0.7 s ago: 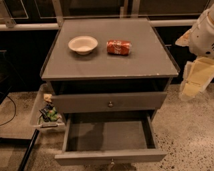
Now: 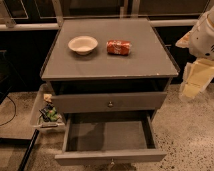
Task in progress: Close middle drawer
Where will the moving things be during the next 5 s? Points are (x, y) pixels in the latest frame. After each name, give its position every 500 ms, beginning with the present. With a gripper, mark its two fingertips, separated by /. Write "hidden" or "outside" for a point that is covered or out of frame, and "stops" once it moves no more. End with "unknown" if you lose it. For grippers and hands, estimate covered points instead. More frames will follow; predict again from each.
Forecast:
robot gripper: (176, 45)/(184, 100) (178, 69)/(186, 123) (177, 101)/(183, 145) (175, 130)/(178, 145) (172, 141)/(174, 147) (168, 145)/(170, 150) (162, 150)/(163, 154) (159, 153)/(159, 156) (152, 152)/(153, 155) (142, 151)/(142, 154) (135, 155)/(135, 159)

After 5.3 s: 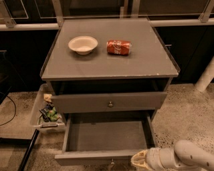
gray wooden drawer: (110, 140) (110, 140) (110, 140) (110, 140) (110, 139) (110, 131) (109, 126) (109, 124) (109, 121) stops
robot gripper: (131, 159)/(132, 162) (130, 160)/(130, 163) (129, 159)/(130, 162) (129, 158)/(129, 164) (128, 156)/(128, 170) (129, 146)/(127, 163) (127, 142)/(126, 148) (127, 137)/(127, 139) (127, 135)/(128, 137) (127, 135)/(127, 138) (126, 130)/(126, 145)

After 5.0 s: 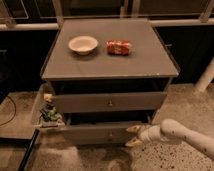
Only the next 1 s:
gray wooden drawer: (109, 121) (109, 114) (109, 114)
robot gripper: (126, 130)/(126, 145) (128, 121)/(128, 149) (127, 120)/(128, 150)

